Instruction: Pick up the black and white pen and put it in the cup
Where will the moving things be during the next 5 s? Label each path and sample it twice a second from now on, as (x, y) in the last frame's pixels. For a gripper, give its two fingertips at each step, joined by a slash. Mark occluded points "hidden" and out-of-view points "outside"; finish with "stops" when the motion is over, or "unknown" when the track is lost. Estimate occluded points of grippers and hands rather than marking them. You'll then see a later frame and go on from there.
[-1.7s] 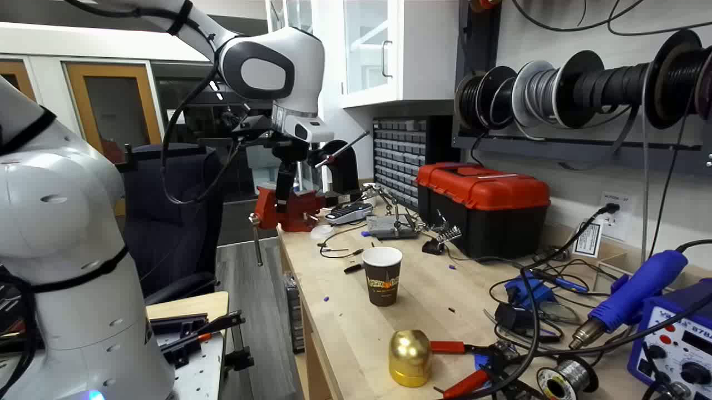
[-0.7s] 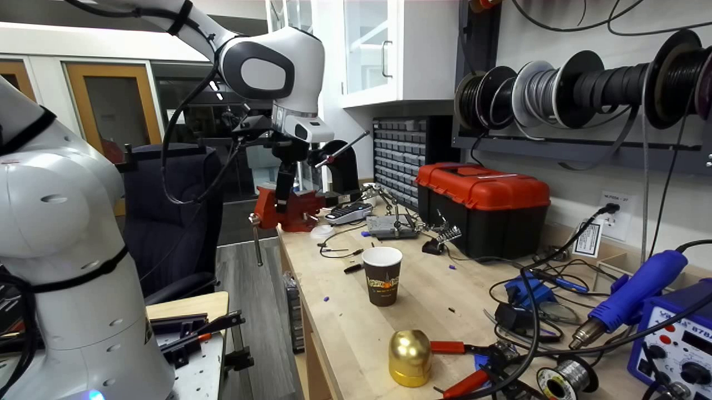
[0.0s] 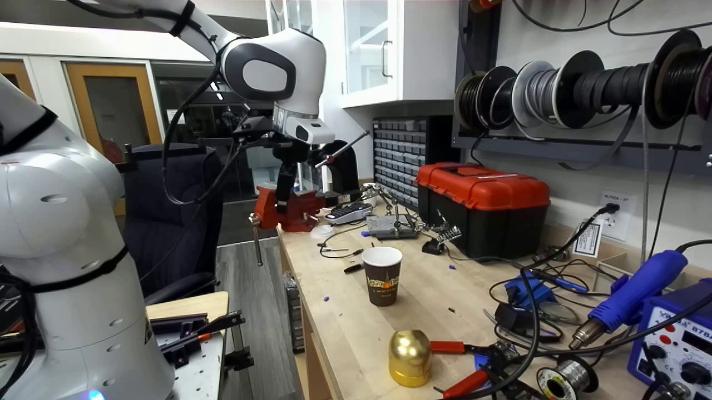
gripper: (283, 212)/(287, 196) (300, 214)/(301, 199) (321, 212)/(316, 203) (342, 218)/(335, 210) (357, 227)/(349, 219) (361, 228)/(353, 220) (372, 236)/(360, 229) (380, 244)/(363, 237) (383, 250)/(365, 242) (385, 255)/(367, 247) (384, 261)/(367, 252)

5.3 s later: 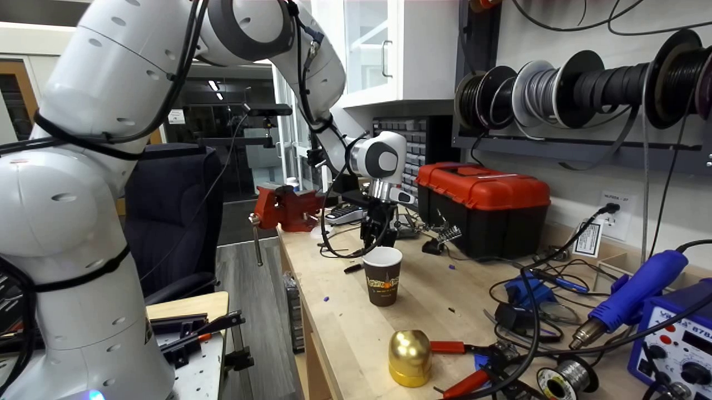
black and white pen: (367, 264) (364, 262) (363, 262) (361, 253) (360, 241) (362, 234) (360, 223) (365, 210) (371, 211) (380, 212) (393, 207)
gripper: (379, 263)/(367, 256) (373, 261)/(371, 259) (372, 260)/(371, 260) (371, 254)/(371, 254) (371, 239)/(371, 238) (375, 230)/(375, 230) (374, 220)/(374, 219) (379, 202)/(378, 201) (383, 200)/(383, 199) (392, 201)/(392, 201) (406, 194)/(405, 194)

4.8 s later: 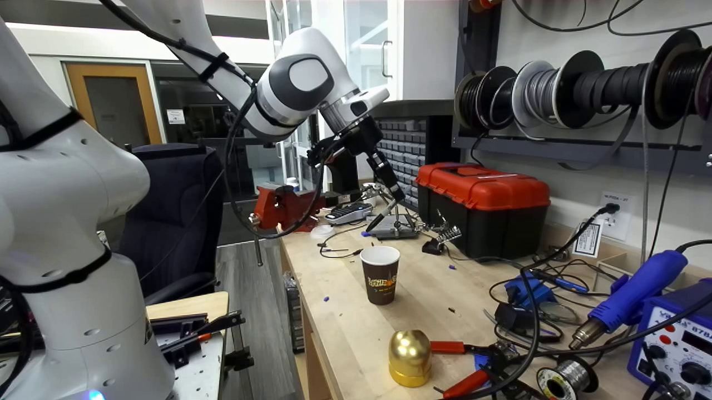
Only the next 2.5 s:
black and white pen: (388, 209) (401, 205) (403, 223) (396, 238) (387, 255) (385, 260)
gripper: (400, 197)/(400, 197) (413, 192)/(413, 192) (415, 211)/(414, 211) (409, 228)/(408, 227) (402, 243)/(398, 235) (397, 247)/(392, 235)

